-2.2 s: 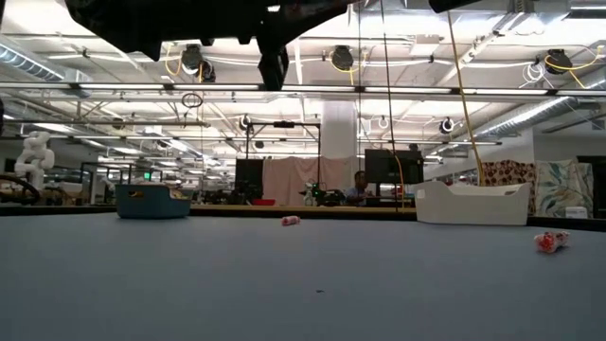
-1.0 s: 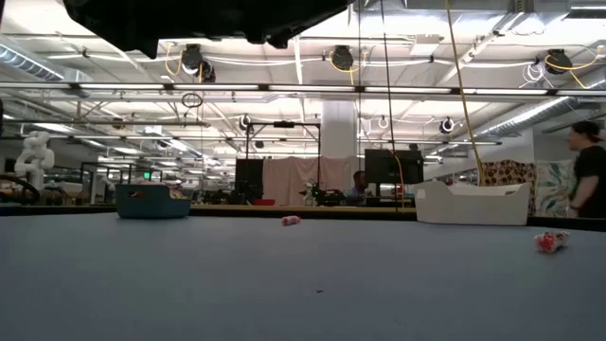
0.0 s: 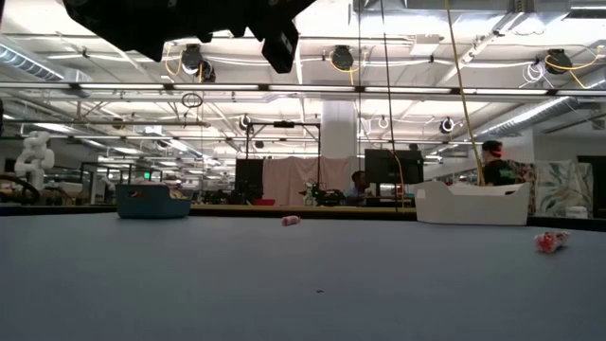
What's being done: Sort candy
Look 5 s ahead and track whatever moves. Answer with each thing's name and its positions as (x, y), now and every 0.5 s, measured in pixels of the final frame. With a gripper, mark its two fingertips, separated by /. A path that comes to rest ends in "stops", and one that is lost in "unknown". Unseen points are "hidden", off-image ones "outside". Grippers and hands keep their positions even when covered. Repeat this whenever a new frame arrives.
robot's left gripper: outside outside outside outside (341, 24)/outside (340, 33)/outside (332, 73)/(326, 22) (329, 82)/(328, 37) (295, 119)/(314, 115) (272, 154)/(300, 155) (271, 192)/(299, 194)

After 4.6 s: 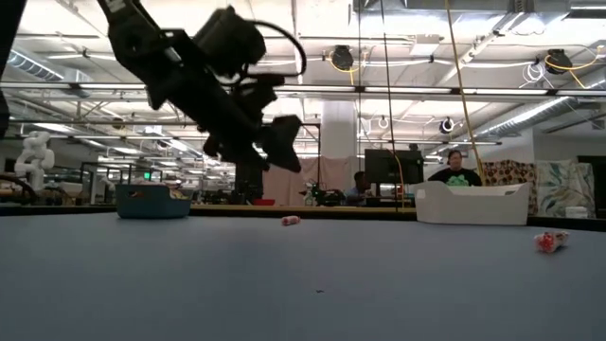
red and white wrapped candy: (291, 221) (292, 220) (296, 219) (309, 216) (321, 212) (341, 109) hidden hidden hidden hidden hidden
robot's left gripper: (270, 166)/(299, 167) (273, 199)/(299, 200) (272, 221)/(295, 224) (288, 227)/(292, 228) (307, 212)/(311, 213) (340, 105)/(341, 101) (318, 19)/(318, 14) outside outside outside outside
robot's right gripper: outside outside (402, 27)/(413, 28) (401, 27)/(413, 28) (409, 48)/(417, 47) (412, 53)/(416, 47) (422, 39)/(428, 39) (418, 33)/(424, 34) (418, 34)/(424, 34) (418, 34)/(424, 34) (411, 25)/(418, 30)

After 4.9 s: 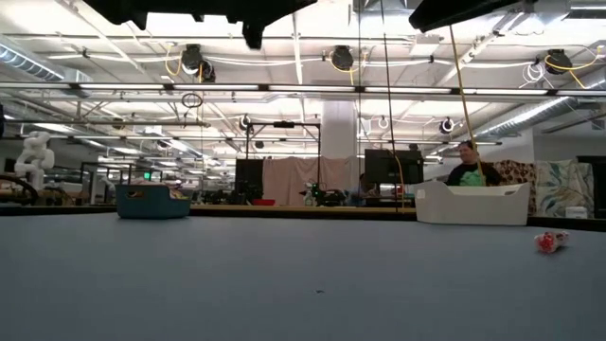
robot's left gripper: outside outside (307, 38)/(307, 29) outside outside outside outside outside outside (308, 12)/outside (328, 26)/outside
robot's right gripper: (413, 28)/(420, 32) (407, 22)/(414, 28) (404, 6)/(411, 17) outside outside outside outside outside outside outside outside

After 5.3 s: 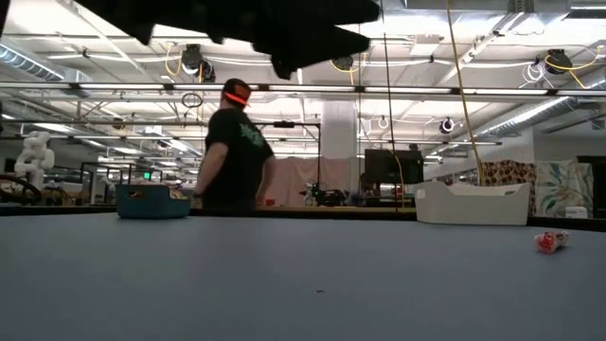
red and white wrapped candy: (551, 242) (551, 242) (551, 242) (550, 242) (550, 242) (546, 233) (518, 203) (490, 172) (407, 18) hidden hidden
robot's left gripper: (365, 40)/(373, 11) (440, 104)/(462, 86) (482, 163)/(522, 158) (532, 199)/(592, 197) (498, 234)/(546, 245) (528, 220)/(578, 234) (534, 244)/(547, 248) (472, 178)/(479, 179) (373, 24)/(375, 20) outside outside

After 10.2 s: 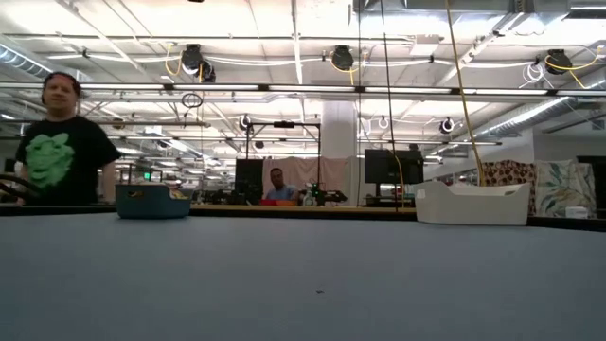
robot's left gripper: outside outside outside outside (300, 4)/outside (269, 47)/(269, 47) (228, 78)/(228, 78) (188, 110)/(188, 110) (184, 110)/(184, 110) (174, 101)/(174, 101) (164, 90)/(164, 90)
robot's right gripper: outside outside outside outside outside (526, 69)/(526, 69) (505, 94)/(505, 94) (510, 96)/(510, 96) (511, 100)/(511, 100) (500, 84)/(500, 84) (480, 92)/(480, 92)

